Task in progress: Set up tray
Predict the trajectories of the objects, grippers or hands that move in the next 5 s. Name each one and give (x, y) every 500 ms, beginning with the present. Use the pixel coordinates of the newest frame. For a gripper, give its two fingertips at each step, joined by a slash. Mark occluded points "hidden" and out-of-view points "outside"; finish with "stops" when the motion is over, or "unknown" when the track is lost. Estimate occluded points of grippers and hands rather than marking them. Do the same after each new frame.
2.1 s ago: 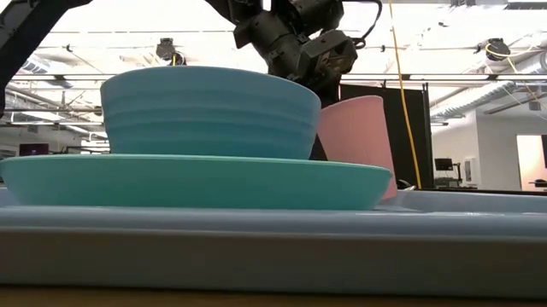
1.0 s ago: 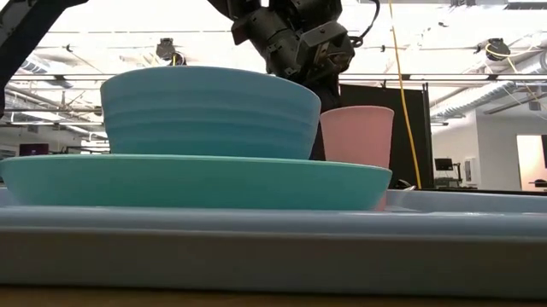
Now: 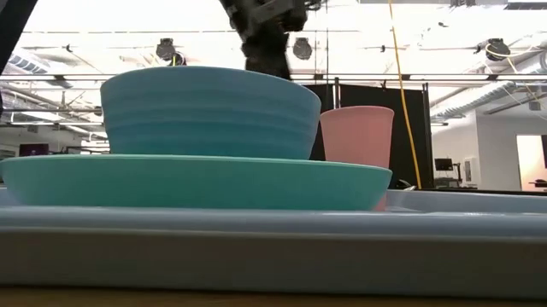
robot's left gripper: (289, 92)/(291, 89) (265, 107)/(265, 103) (237, 131)/(237, 126) (233, 163)/(235, 157) (235, 191)/(241, 176) (240, 198)/(247, 182) stops
robot's right gripper: outside outside outside outside stops

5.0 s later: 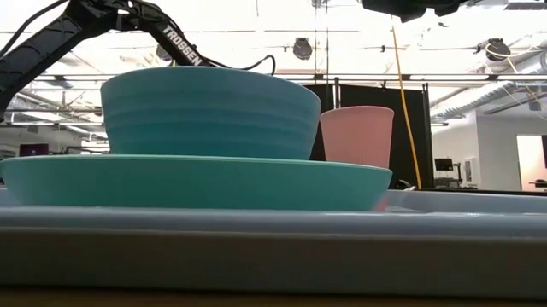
robot's left gripper: (243, 199)/(249, 183) (243, 199)/(246, 194) (246, 196)/(247, 196) (243, 180)/(243, 180) (232, 167)/(232, 167) (213, 163)/(213, 163) (183, 175)/(183, 175) (178, 145)/(178, 145) (151, 167)/(151, 167) (142, 146)/(142, 146) (123, 145)/(123, 145)
robot's right gripper: outside/(364, 3) outside/(363, 3) outside/(363, 3) outside/(364, 5) outside/(364, 5) outside/(364, 7) (373, 4)/(365, 11) (368, 6)/(361, 13) stops

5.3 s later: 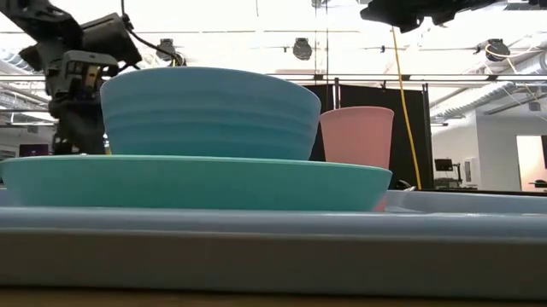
yellow napkin: (111, 169) (91, 164) (51, 155) (7, 193) (6, 196) (5, 199) stops
robot's left gripper: (104, 159)/(104, 159) (79, 162)/(79, 162) (33, 152)/(33, 152) outside outside outside outside outside outside outside outside
robot's right gripper: (368, 7)/(361, 14) (371, 7)/(364, 15) outside/(376, 2) outside stops

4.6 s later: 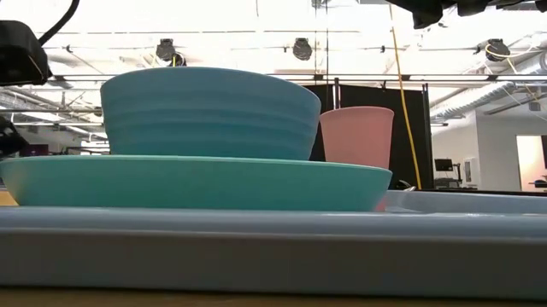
pink cup: (356, 159) (356, 159) (371, 158) (376, 158) (380, 158) (383, 158) stops
blue bowl: (210, 126) (210, 126) (228, 125) (235, 125) (242, 125) (248, 125) (252, 125) stops
teal plate: (195, 182) (195, 182) (216, 183) (225, 183) (234, 183) (241, 183) (247, 183) stops
light blue tray: (267, 237) (267, 237) (279, 241) (284, 241) (289, 240) (293, 240) stops
yellow napkin: (5, 200) (5, 200) (15, 202) (21, 202) (26, 202) (29, 202) stops
robot's left gripper: outside outside outside outside outside outside outside (18, 165)/(19, 162) (48, 172)/(48, 172) outside outside
robot's right gripper: outside outside outside outside outside outside outside outside outside/(379, 2) (379, 30)/(372, 30) (386, 52)/(378, 50)

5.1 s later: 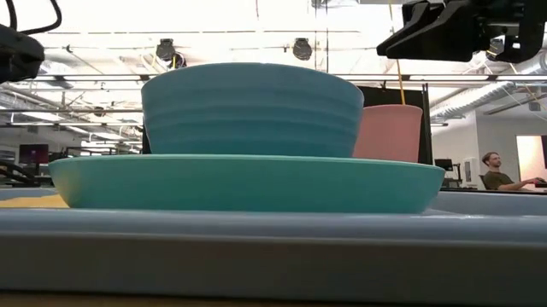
robot's left gripper: outside outside outside outside outside outside outside outside outside outside (12, 163)/(14, 162)

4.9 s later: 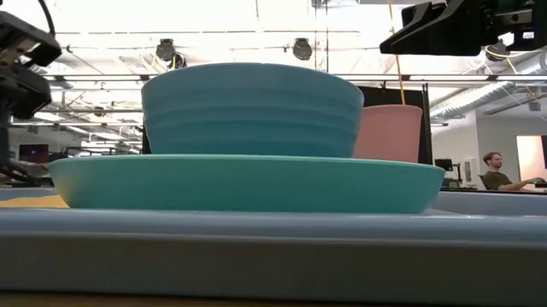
beige utensil: hidden (15, 156) (12, 186) (18, 196) (22, 198) stops
robot's left gripper: outside (44, 161)/(45, 160) (37, 190)/(39, 188) (35, 193)/(42, 188) (44, 183)/(44, 183) (97, 131)/(97, 129) (155, 46)/(155, 44) (171, 40)/(171, 36) (173, 40)/(173, 37) (175, 43)/(176, 40) (183, 47)/(184, 44)
robot's right gripper: (390, 48)/(381, 48) (390, 48)/(381, 48) (391, 48)/(382, 49) (391, 48)/(382, 49) (391, 48)/(382, 49) (387, 35)/(378, 37) (376, 2)/(370, 7) (350, 39)/(350, 42) (351, 87)/(353, 88) (369, 143)/(368, 141) (369, 167)/(368, 164)

